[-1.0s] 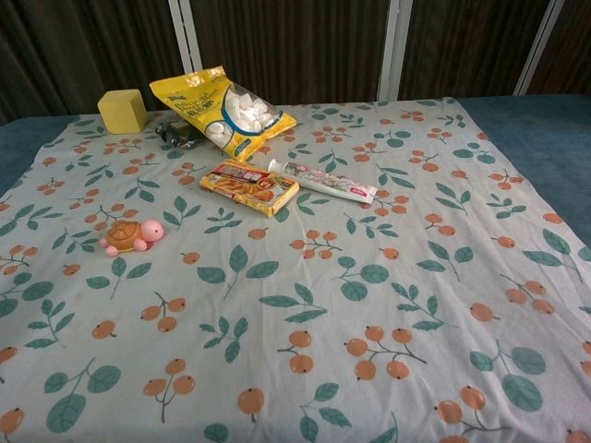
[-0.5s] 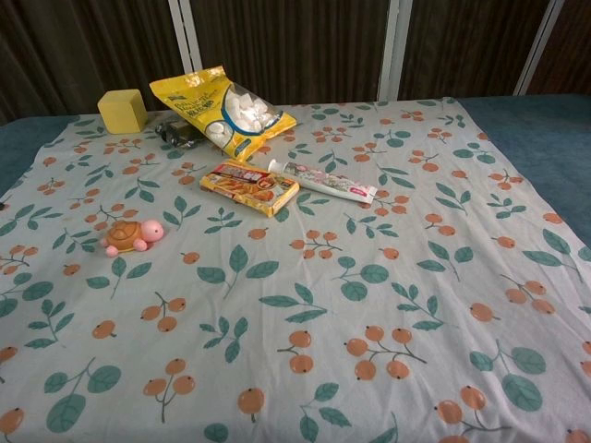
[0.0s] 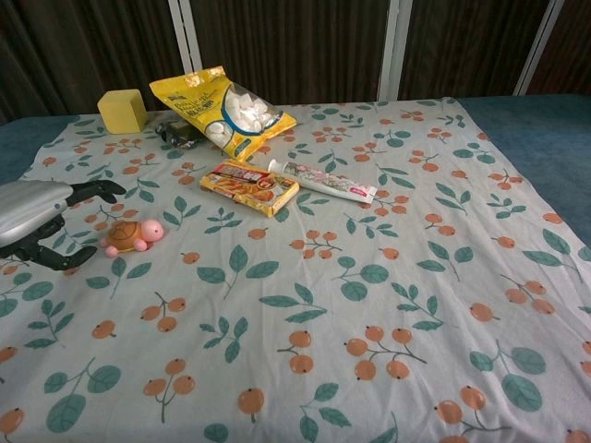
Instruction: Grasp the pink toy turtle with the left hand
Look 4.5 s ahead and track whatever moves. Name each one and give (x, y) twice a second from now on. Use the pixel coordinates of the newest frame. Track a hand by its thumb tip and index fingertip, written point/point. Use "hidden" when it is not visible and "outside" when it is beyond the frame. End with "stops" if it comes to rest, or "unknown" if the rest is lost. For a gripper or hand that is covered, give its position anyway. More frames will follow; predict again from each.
pink toy turtle: (131, 237) (131, 237) (120, 232) (127, 236) (133, 238) (126, 244) (127, 233) (135, 242) stops
left robot hand: (95, 249)/(125, 192) (121, 251)/(142, 220) (118, 242)/(127, 218) (125, 244)/(136, 223) (127, 252)/(155, 202) (125, 249)/(133, 230) (128, 239)/(137, 218) (127, 252)/(158, 189) (113, 246)/(142, 171) outside

